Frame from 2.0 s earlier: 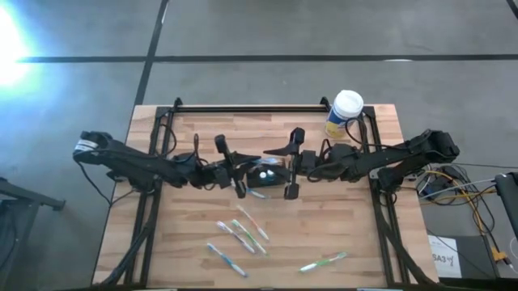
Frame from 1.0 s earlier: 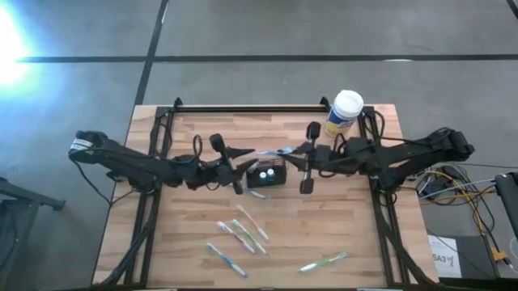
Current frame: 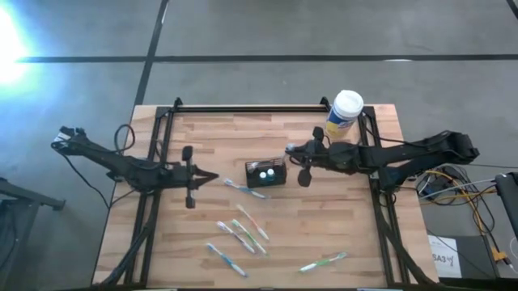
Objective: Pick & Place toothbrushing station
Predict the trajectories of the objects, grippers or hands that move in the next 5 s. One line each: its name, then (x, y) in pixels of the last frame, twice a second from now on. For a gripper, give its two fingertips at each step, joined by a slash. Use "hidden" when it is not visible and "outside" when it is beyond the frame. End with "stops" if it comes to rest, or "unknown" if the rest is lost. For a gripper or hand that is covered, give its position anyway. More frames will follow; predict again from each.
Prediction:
light blue toothbrush: (287, 154) (280, 154) (273, 161) (273, 163) stops
robot's left gripper: (217, 174)/(217, 175) (213, 172)/(214, 173) (214, 173)/(214, 174) (213, 173)/(213, 174) (207, 177)/(207, 177) (207, 177)/(207, 179) stops
robot's right gripper: (285, 151)/(285, 151) (279, 153)/(279, 152) (272, 161)/(272, 160) (270, 162)/(272, 158) (276, 162)/(279, 152) (297, 199)/(297, 190) (316, 249)/(316, 240) (321, 267)/(320, 258) (323, 270)/(322, 262) (322, 262)/(321, 257) (325, 235)/(324, 234)

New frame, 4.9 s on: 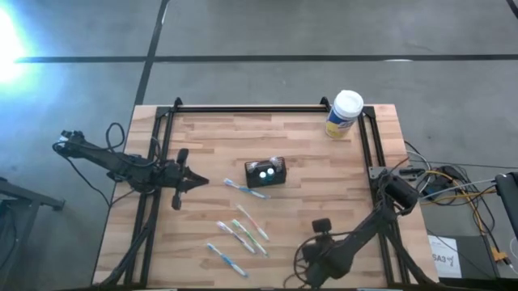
green and white toothbrush: hidden (304, 221) (286, 196) (271, 181) (266, 177) (264, 173) (261, 171) (252, 163) (243, 154) (219, 157) (217, 162)
robot's left gripper: (208, 180)/(208, 181) (216, 182)/(216, 184) (228, 198)/(227, 202) (239, 189)/(236, 203) (247, 184)/(245, 200) (251, 176)/(250, 192) (252, 187)/(251, 190) (251, 180)/(251, 181) (243, 160)/(243, 161) (217, 160)/(217, 161) (220, 166)/(220, 167)
robot's right gripper: (322, 242)/(322, 242) (304, 218)/(304, 217) (280, 191)/(280, 191) (272, 181)/(272, 181) (263, 176)/(263, 176) (261, 174)/(261, 174) (261, 175)/(260, 175) (257, 175)/(256, 174) (253, 185)/(253, 178) (250, 188)/(250, 177) (248, 176)/(248, 161)

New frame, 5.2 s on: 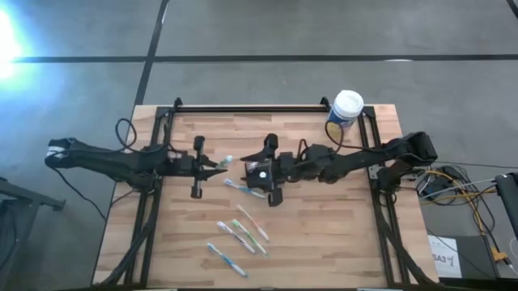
green and white toothbrush: (223, 164) (231, 172) (236, 173) (247, 171) (272, 168) (285, 167) (282, 165) (277, 167) stops
robot's left gripper: (226, 167)/(226, 168) (234, 175)/(234, 176) (238, 174)/(238, 175) (236, 173)/(236, 177) (219, 170)/(218, 175) (215, 177)/(215, 179) (215, 176)/(215, 178) (215, 177)/(215, 179) (215, 176)/(215, 178) (215, 179)/(215, 182) (212, 180)/(213, 191)
robot's right gripper: (242, 176)/(241, 159) (238, 173)/(238, 156) (238, 170)/(238, 161) (244, 170)/(244, 169) (278, 166)/(278, 166) (288, 160)/(288, 159) (282, 160)/(282, 160) (274, 163)/(274, 163) (271, 167)/(272, 163) (266, 167)/(269, 157) (264, 180)/(267, 169)

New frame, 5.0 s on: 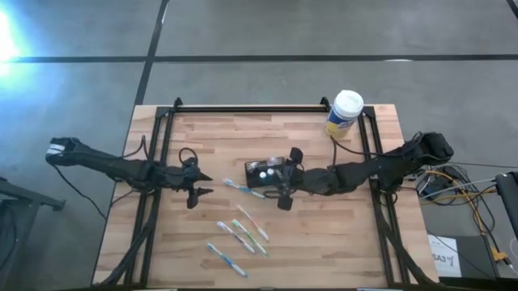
robot's left gripper: (212, 180)/(213, 191) (212, 178)/(213, 189) (212, 176)/(213, 188) (221, 177)/(221, 188) (229, 177)/(228, 188) (233, 177)/(231, 187) (227, 181)/(227, 182) (220, 179)/(220, 180) (223, 179)/(223, 181) (229, 185)/(229, 186) (229, 186)/(228, 188)
robot's right gripper: (264, 180)/(267, 169) (262, 208)/(264, 198) (254, 215)/(256, 208) (249, 217)/(252, 209) (252, 223)/(254, 215) (252, 223)/(254, 216) (247, 221)/(249, 214) (240, 211)/(243, 198) (237, 200)/(241, 185) (243, 198)/(247, 185) (244, 193)/(246, 187)

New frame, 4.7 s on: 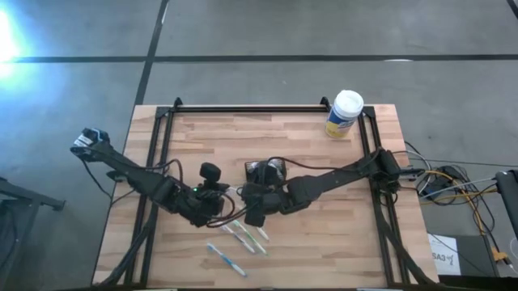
blue and white toothbrush: (244, 192) (243, 192) (240, 189) (242, 190) (249, 194) (249, 197) (245, 200) (242, 203) stops
robot's left gripper: (229, 187)/(229, 188) (229, 186)/(228, 188) (226, 183)/(226, 187) (208, 177)/(208, 188) (206, 185)/(206, 197) (204, 178)/(204, 191) (217, 188)/(216, 202) (229, 195)/(228, 209) (238, 197)/(235, 210) (243, 198)/(241, 207) (242, 202)/(242, 203)
robot's right gripper: (244, 195)/(248, 184) (244, 191)/(245, 190) (243, 190)/(243, 190) (250, 189)/(250, 189) (256, 191)/(256, 190) (251, 197)/(251, 197) (245, 201)/(245, 200) stops

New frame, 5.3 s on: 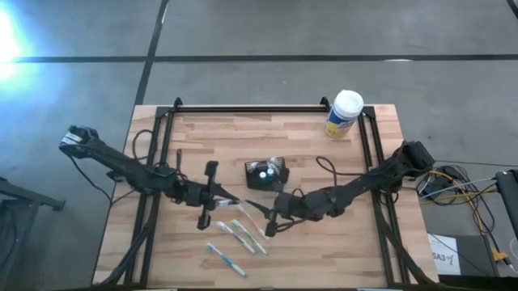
blue and white toothbrush: (236, 202) (222, 188) (218, 188) (217, 195) (240, 175) (250, 167) (252, 171) (251, 173) stops
robot's left gripper: (239, 199)/(239, 200) (222, 186)/(222, 187) (219, 186)/(218, 187) (221, 191)/(221, 192) (249, 168)/(249, 169) (255, 163)/(255, 164) (257, 167)/(257, 168) (261, 172)/(261, 173) (256, 171)/(256, 175) (257, 168)/(257, 180) (232, 169)/(233, 173)
robot's right gripper: (247, 200)/(250, 189) (267, 202)/(267, 194) (297, 171)/(297, 171) (311, 169)/(311, 169) (312, 171)/(312, 171) (312, 175)/(312, 175) (312, 174)/(312, 174) (312, 173)/(312, 173) (312, 173)/(311, 173) (311, 174)/(311, 174) (302, 172)/(302, 172)

